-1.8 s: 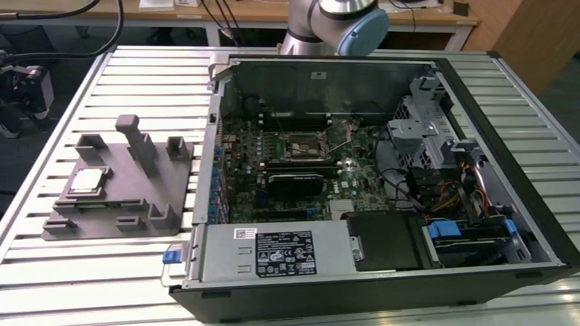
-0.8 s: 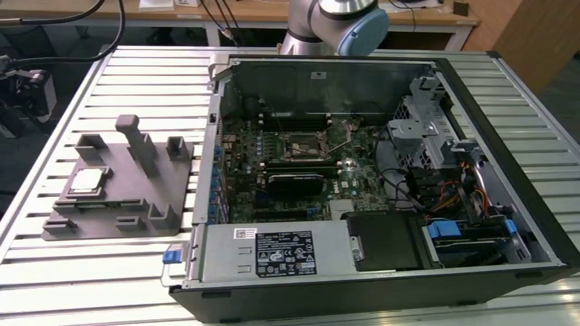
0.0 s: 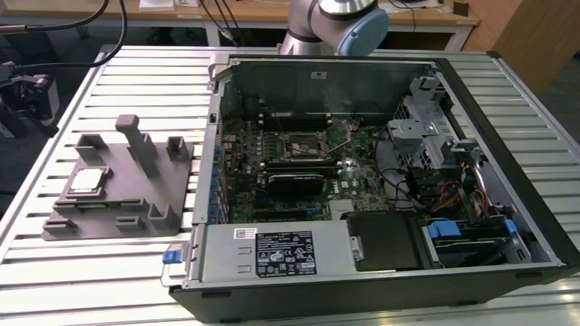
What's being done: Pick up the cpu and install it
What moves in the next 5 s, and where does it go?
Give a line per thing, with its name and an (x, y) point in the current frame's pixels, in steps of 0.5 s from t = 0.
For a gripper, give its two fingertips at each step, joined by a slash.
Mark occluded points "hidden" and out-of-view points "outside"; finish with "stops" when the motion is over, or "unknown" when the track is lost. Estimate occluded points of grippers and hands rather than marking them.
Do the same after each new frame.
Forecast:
robot gripper: (23, 137)/(53, 135) (26, 139)/(56, 137) (29, 141)/(59, 140) (32, 144)/(63, 142) (35, 148)/(69, 146) (37, 152)/(74, 149) (40, 155)/(76, 153) (43, 158)/(79, 156) (46, 162)/(82, 160) (50, 164)/(85, 162) (54, 166)/(88, 164)

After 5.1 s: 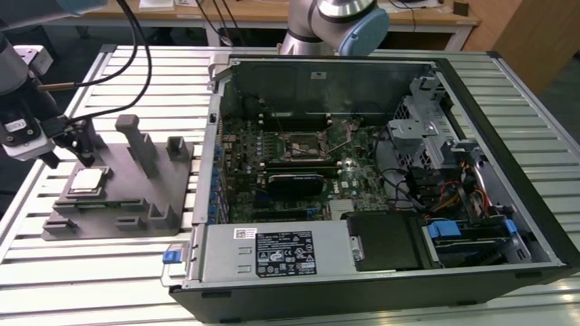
robot gripper: (54, 167)/(89, 165) (57, 169)/(91, 167) (59, 171)/(93, 169) (61, 173)/(95, 171) (61, 174)/(96, 172) (62, 175)/(96, 173) (64, 176)/(97, 174) (65, 177)/(99, 175) (67, 178)/(100, 177) stops

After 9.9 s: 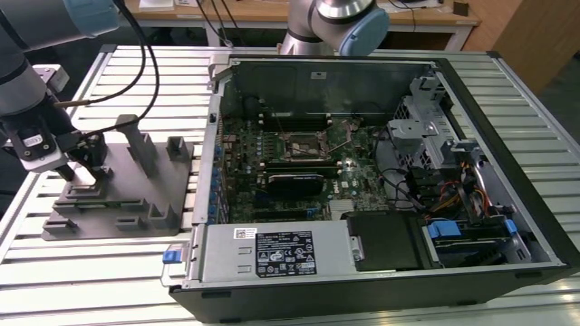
silver square CPU: (84, 177) (84, 175) (81, 174) (80, 172) (78, 171) (77, 169) (76, 168) (75, 168) stops
robot gripper: (70, 180)/(100, 178) (69, 179)/(98, 177) (67, 177)/(97, 175) (65, 176)/(95, 173) (64, 174)/(94, 172) (63, 173)/(93, 171) (62, 172)/(92, 170) (62, 171)/(92, 169) stops

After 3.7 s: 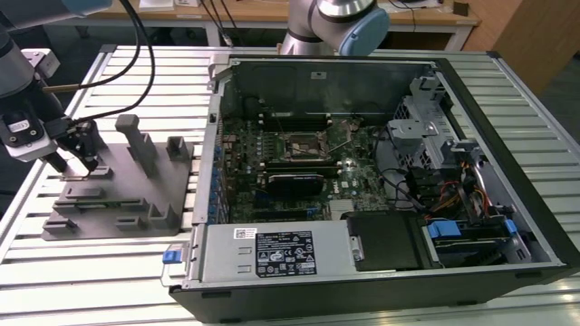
silver square CPU: (74, 168) (73, 167) (73, 166) (72, 165) (71, 164) (69, 162) (67, 159) (65, 157) (63, 154) (61, 151) (58, 149)
robot gripper: (62, 171)/(92, 168) (61, 170)/(90, 167) (59, 169)/(89, 166) (58, 168)/(88, 165) (57, 167)/(87, 164) (55, 164)/(86, 162) (53, 162)/(84, 159) (51, 159)/(82, 157) (48, 156)/(80, 154) (46, 153)/(78, 151) (43, 150)/(76, 149)

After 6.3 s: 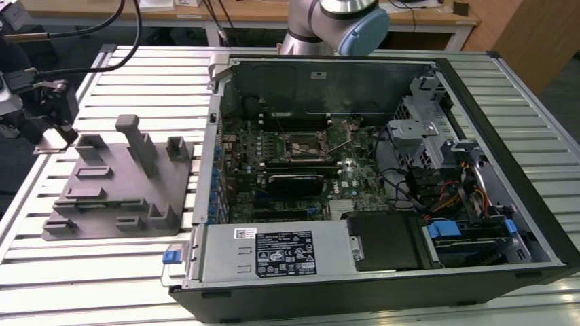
silver square CPU: (52, 141) (47, 136) (43, 131) (37, 124) (31, 116) (24, 107) (17, 98) (10, 88) (3, 78) (1, 73) (0, 72)
robot gripper: (35, 143)/(71, 141) (31, 138)/(67, 136) (27, 133)/(63, 131) (21, 126)/(57, 123) (14, 118)/(51, 115) (7, 109)/(45, 106) (1, 100)/(39, 97) (0, 90)/(32, 87) (0, 80)/(25, 78) (0, 75)/(21, 73) (0, 74)/(20, 72)

